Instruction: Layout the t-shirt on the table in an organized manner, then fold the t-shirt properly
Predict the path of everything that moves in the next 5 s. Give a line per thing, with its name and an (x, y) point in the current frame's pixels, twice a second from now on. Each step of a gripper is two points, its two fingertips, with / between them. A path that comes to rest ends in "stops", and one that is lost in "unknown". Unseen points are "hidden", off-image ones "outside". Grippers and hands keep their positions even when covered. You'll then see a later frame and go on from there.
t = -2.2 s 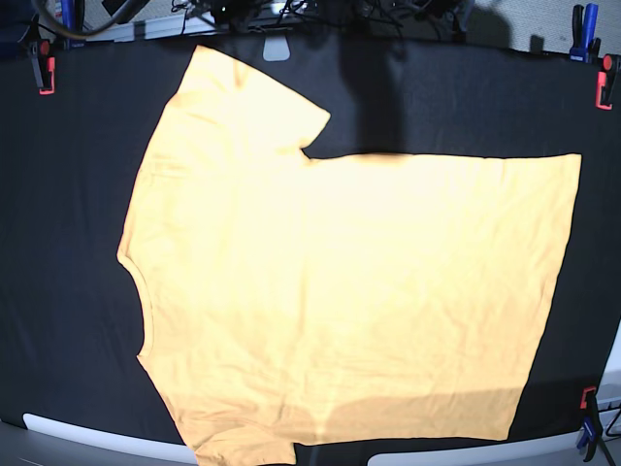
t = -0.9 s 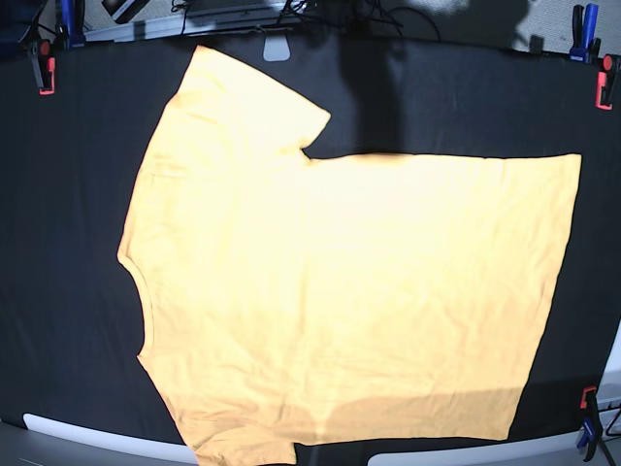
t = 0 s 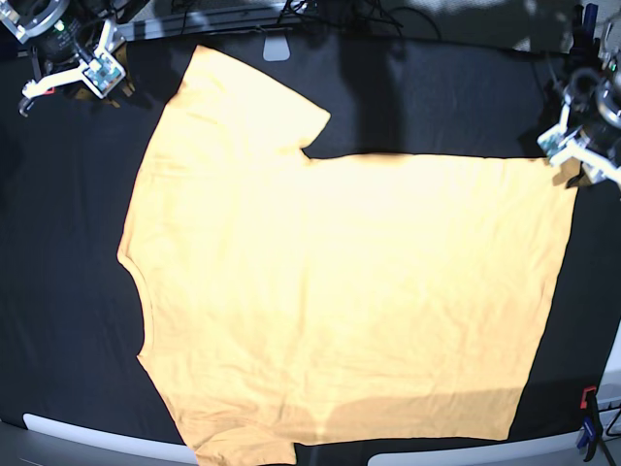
yellow t-shirt: (328, 276) (328, 276) (328, 276) (328, 276) (328, 276) (328, 276) (328, 276) (328, 276) (335, 258) (339, 232) (338, 244)
robot's left gripper: (570, 182)/(558, 162) (563, 182)/(555, 163) (569, 183)/(566, 178) (560, 176)/(560, 176) (564, 175)/(564, 175) (564, 175)/(564, 175) (564, 175)/(564, 175) (564, 173)/(563, 173) (579, 135)/(579, 135) (581, 77)/(581, 77) (588, 125)/(588, 125)
robot's right gripper: (131, 86)/(121, 96) (129, 86)/(119, 96) (129, 86)/(119, 96) (138, 80)/(123, 107) (126, 95)/(118, 119) (139, 103)/(138, 126) (173, 113)/(173, 137) (183, 124)/(183, 128) (166, 98)/(166, 99) (167, 34)/(167, 35) (156, 131)/(156, 132)

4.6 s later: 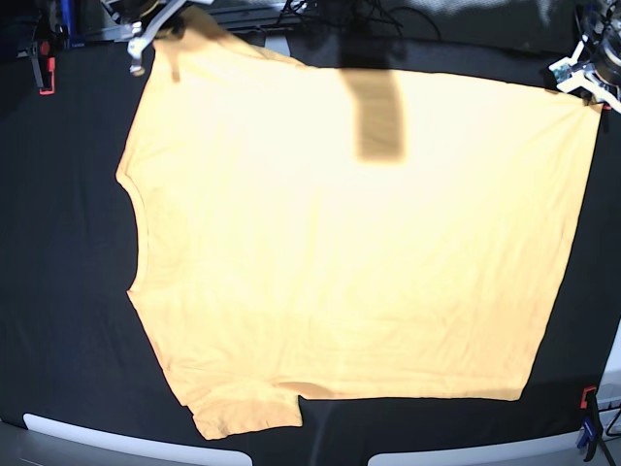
yellow t-shirt: (340, 227) (338, 248) (336, 269) (336, 281) stops
robot's left gripper: (581, 78)/(581, 77) (586, 143)/(585, 143) (566, 202)/(565, 201) (586, 232)/(585, 232) (579, 246)/(579, 246) (574, 255)/(574, 255) (593, 273)/(576, 257) (588, 206)/(575, 185) (572, 206)/(559, 185) (570, 195)/(569, 195) (569, 196)/(569, 196)
robot's right gripper: (166, 40)/(166, 40) (152, 147)/(152, 147) (147, 197)/(146, 198) (175, 215)/(174, 216) (180, 232)/(180, 232) (163, 239)/(163, 239) (158, 246)/(148, 258) (158, 201)/(149, 214) (157, 200)/(147, 213) (150, 198)/(140, 210) (150, 169)/(143, 183)

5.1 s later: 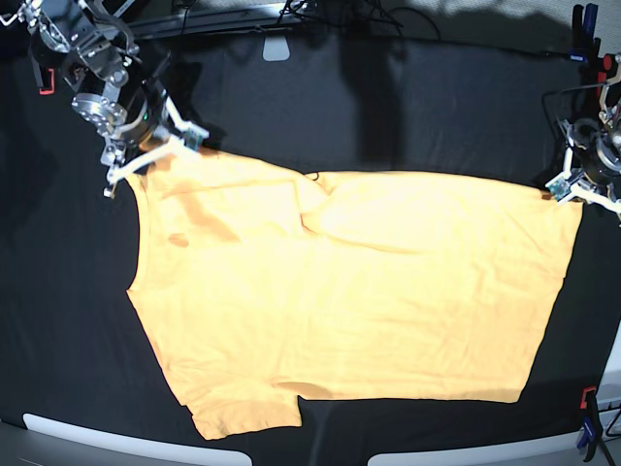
yellow t-shirt: (335, 284) (335, 284) (335, 284) (325, 265) (322, 260) (322, 260) (322, 260) (322, 260) (323, 251) (329, 220) (335, 198)
robot's left gripper: (569, 196)/(569, 196) (569, 196)/(569, 196) (580, 182)/(579, 181) (595, 122)/(595, 122) (587, 188)/(577, 167) (579, 200)/(569, 178) (566, 200)/(556, 178) (558, 193)/(558, 192) (567, 156)/(567, 156) (566, 95)/(566, 95) (562, 50)/(562, 50)
robot's right gripper: (150, 149)/(142, 168) (158, 139)/(148, 168) (136, 167)/(135, 169) (118, 119)/(117, 121) (118, 118)/(118, 119) (116, 119)/(115, 120) (115, 119)/(115, 120) (114, 119)/(113, 120) (104, 126)/(103, 127) (103, 95)/(103, 97) (105, 71)/(105, 72)

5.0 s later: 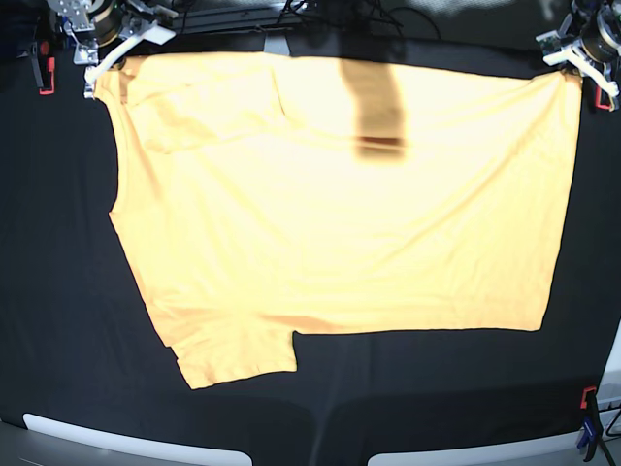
yellow t-shirt: (335, 198) (335, 189) stops
robot's left gripper: (562, 50)/(562, 50) (568, 46)/(568, 46) (575, 62)/(569, 35) (609, 197)/(589, 173) (613, 274)/(591, 272) (580, 309)/(561, 312) (558, 305)/(538, 307) (545, 291)/(525, 293) (522, 290)/(522, 290) (524, 298)/(523, 299) (524, 297)/(523, 297)
robot's right gripper: (105, 71)/(105, 72) (73, 89)/(72, 90) (65, 85)/(59, 105) (76, 167)/(58, 183) (129, 241)/(108, 249) (152, 288)/(134, 291) (153, 273)/(135, 278) (152, 271)/(135, 276) (155, 312)/(137, 316) (162, 342)/(135, 342) (171, 310)/(145, 310)

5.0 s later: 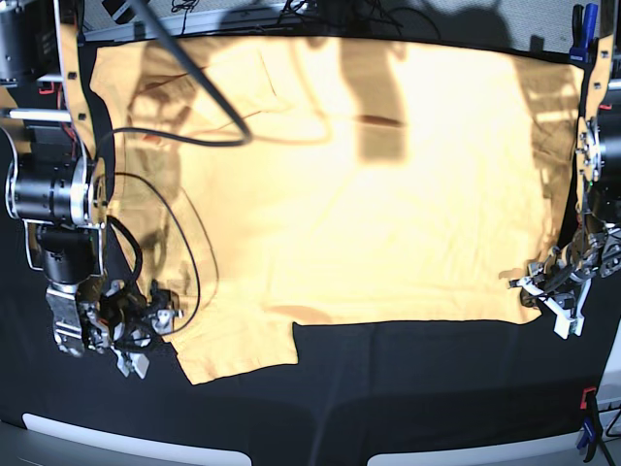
yellow t-shirt: (335, 184) (335, 184) (334, 185) (334, 177) (336, 162) (337, 148) (335, 138) (334, 132) (333, 129) (332, 129) (350, 131)
robot's left gripper: (524, 297)/(523, 297) (524, 298)/(523, 298) (523, 300)/(522, 300) (528, 298)/(527, 298) (547, 275)/(546, 275) (578, 236)/(577, 236) (568, 188)/(568, 188) (568, 171)/(567, 171) (580, 174)/(562, 173) (566, 160)/(550, 162) (558, 166)/(557, 167)
robot's right gripper: (171, 310)/(145, 310) (156, 297)/(129, 298) (161, 297)/(160, 297) (165, 289)/(164, 290) (134, 253)/(133, 253) (96, 208)/(95, 209) (80, 153)/(79, 153) (82, 135)/(81, 135) (93, 131)/(74, 138) (95, 133)/(76, 140) (95, 142)/(76, 148)

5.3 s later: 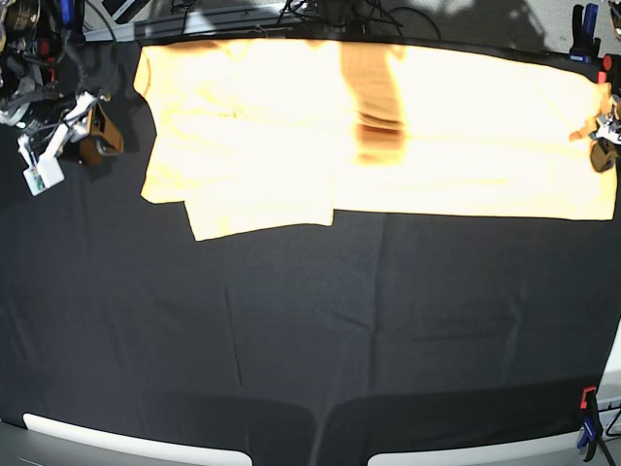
yellow t-shirt: (374, 133) (339, 132) (311, 132) (308, 132) (308, 132) (308, 132) (309, 133) (307, 135) (319, 140) (364, 142) (382, 142)
robot's left gripper: (595, 168)/(594, 169) (470, 177)/(469, 177) (366, 160)/(364, 160) (294, 145)/(277, 124) (413, 229)/(388, 215) (435, 232)/(411, 219) (435, 232)/(411, 219) (442, 227)/(416, 214) (441, 211)/(415, 199) (465, 202)/(440, 188) (518, 208)/(494, 192)
robot's right gripper: (104, 156)/(86, 162) (99, 187)/(81, 194) (99, 187)/(81, 193) (99, 187)/(81, 193) (117, 162)/(100, 169) (148, 132)/(134, 135) (205, 126)/(191, 131) (178, 152)/(177, 153) (235, 181)/(233, 182) (418, 176)/(416, 178) (471, 164)/(469, 165)

